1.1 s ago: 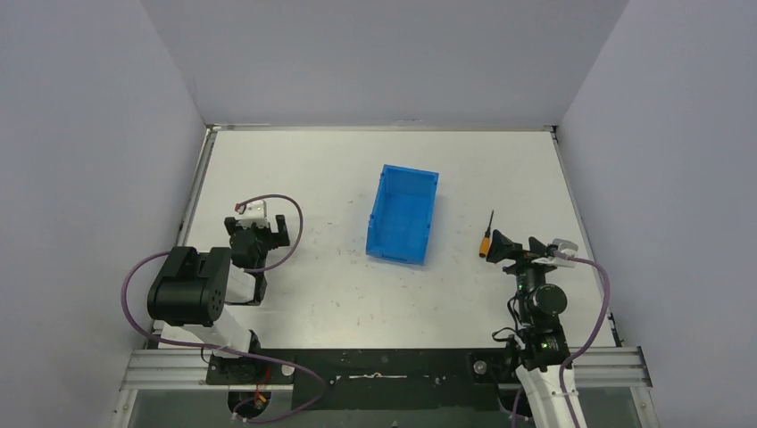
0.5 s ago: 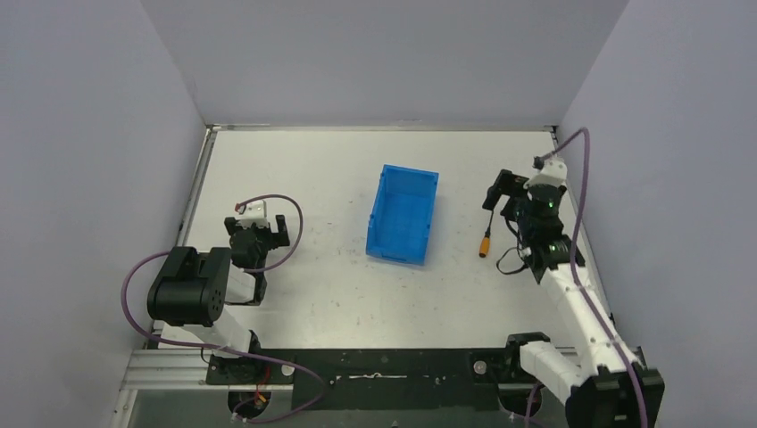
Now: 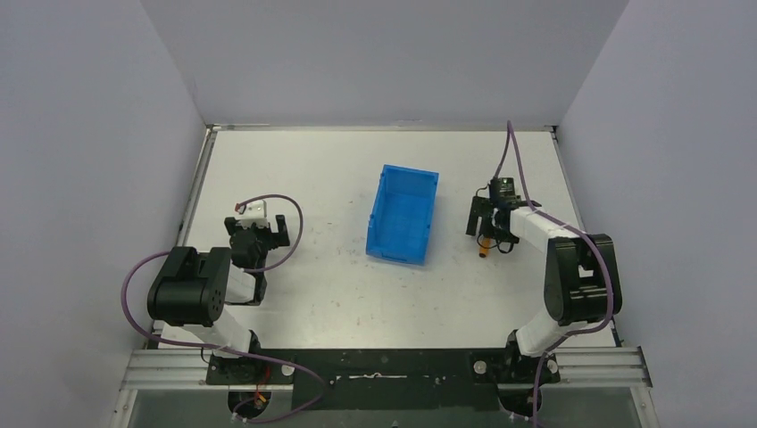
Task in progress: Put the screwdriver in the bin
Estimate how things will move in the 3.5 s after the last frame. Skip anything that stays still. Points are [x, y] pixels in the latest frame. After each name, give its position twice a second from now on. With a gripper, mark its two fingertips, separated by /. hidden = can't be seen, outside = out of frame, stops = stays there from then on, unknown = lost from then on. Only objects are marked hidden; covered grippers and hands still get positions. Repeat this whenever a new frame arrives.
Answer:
orange-handled screwdriver: [486, 235] [486, 235] [437, 183] [409, 209] [400, 225] stops
right gripper: [470, 233]/[500, 238] [480, 234]/[490, 237] [434, 198]/[443, 200] [406, 218]/[415, 218] [395, 231]/[407, 230] [391, 214]/[425, 212] [462, 205]/[504, 211] [488, 229]/[523, 236]

